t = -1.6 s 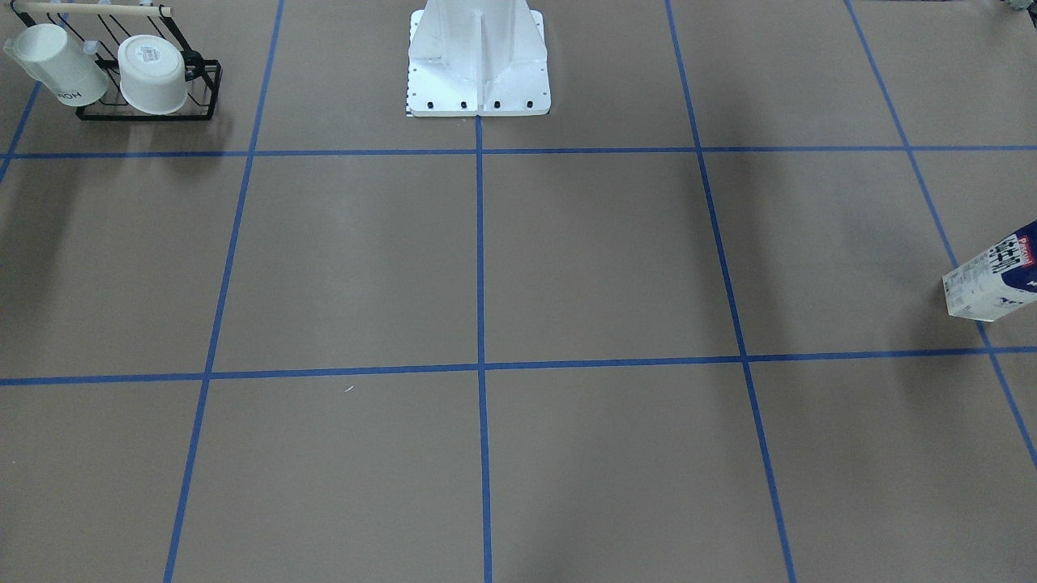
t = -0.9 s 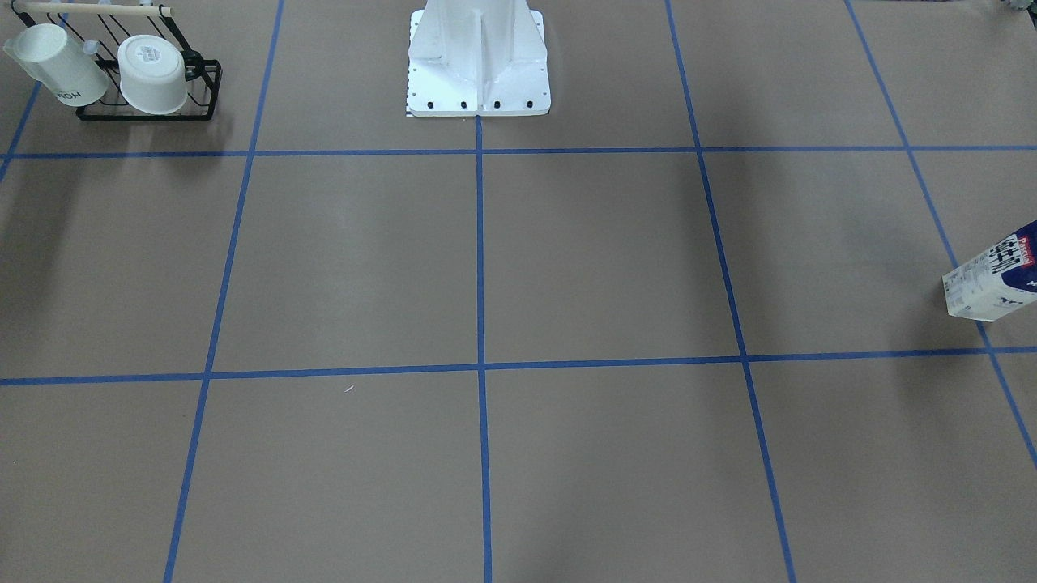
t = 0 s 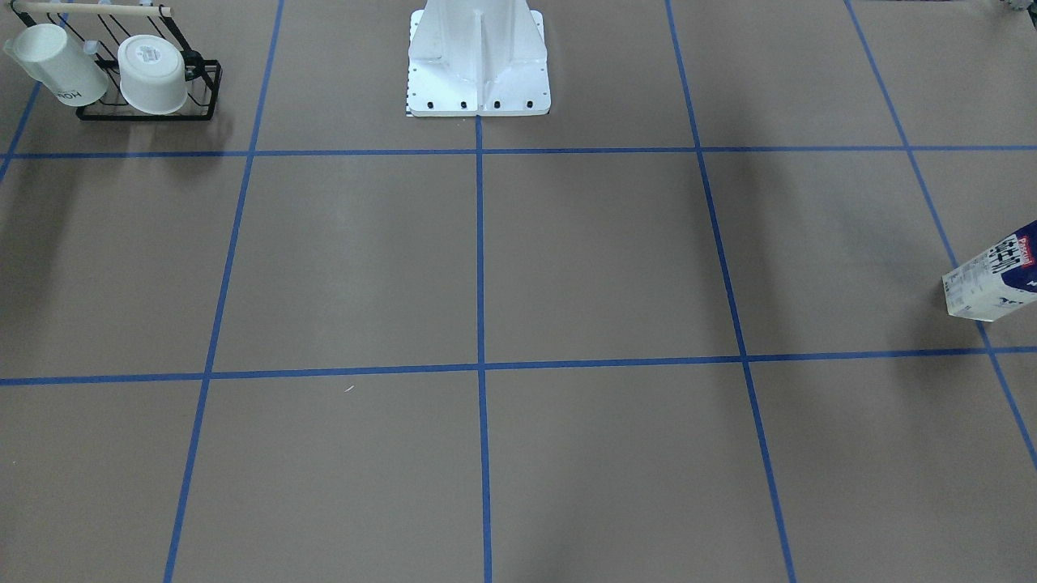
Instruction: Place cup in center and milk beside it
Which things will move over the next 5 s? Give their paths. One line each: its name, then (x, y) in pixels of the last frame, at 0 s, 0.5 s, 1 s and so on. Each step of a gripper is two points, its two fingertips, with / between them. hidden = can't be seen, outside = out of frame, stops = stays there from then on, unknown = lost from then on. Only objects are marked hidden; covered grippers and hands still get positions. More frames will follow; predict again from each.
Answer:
white mug: hidden hidden hidden hidden hidden hidden hidden (186, 313) (333, 283) (461, 256) (474, 248)
left gripper: outside outside outside outside outside outside outside (189, 292)/(209, 291) (344, 269)/(360, 270) (478, 248)/(492, 251) (487, 238)/(510, 242)

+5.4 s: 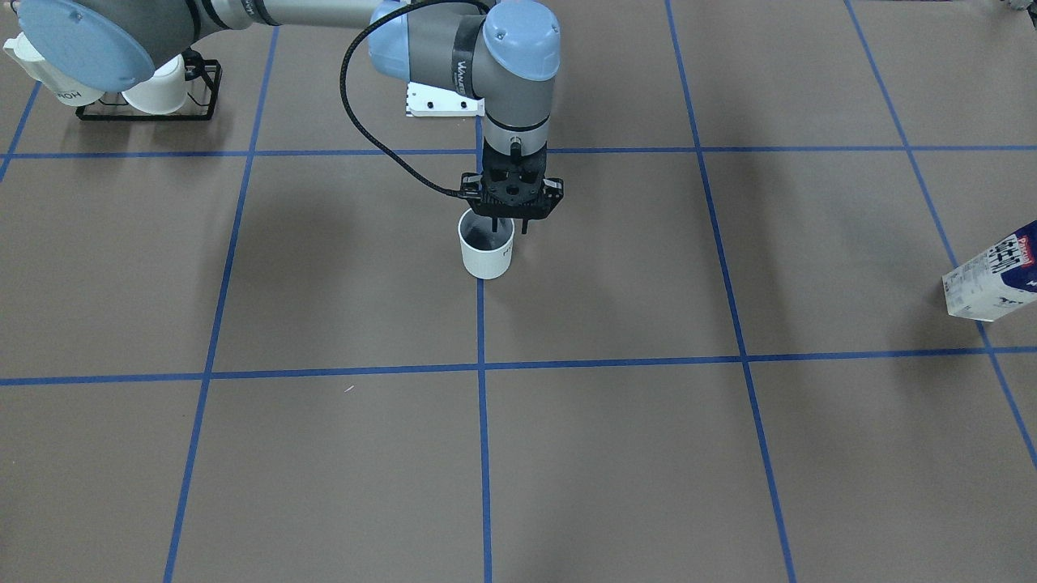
blue and white milk carton: (998, 275) (998, 275) (998, 275) (998, 275) (998, 275) (998, 275) (998, 275) (998, 275) (998, 277) (982, 263) (880, 253)
left gripper: (494, 230)/(525, 233) (398, 262)/(447, 262) (271, 309)/(326, 306) outside outside outside outside outside outside outside outside
right gripper: outside outside outside outside outside outside outside outside outside (1008, 228)/(1035, 232) (898, 223)/(932, 224)

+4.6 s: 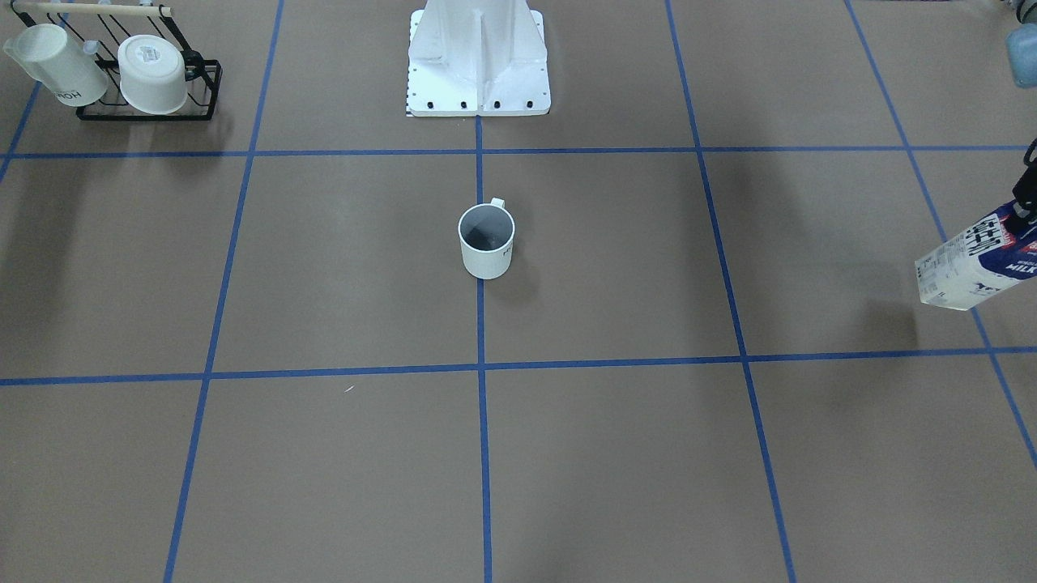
blue and white milk carton: (980, 261) (863, 252) (746, 244) (640, 236) (606, 234) (572, 232) (548, 230) stops
right gripper: (1008, 228)/(1035, 232) (880, 222)/(915, 223) (752, 216)/(794, 213) (636, 209)/(685, 205) (596, 202)/(652, 201) (555, 195)/(619, 196) (554, 190)/(625, 194) (638, 191)/(718, 196) outside outside outside

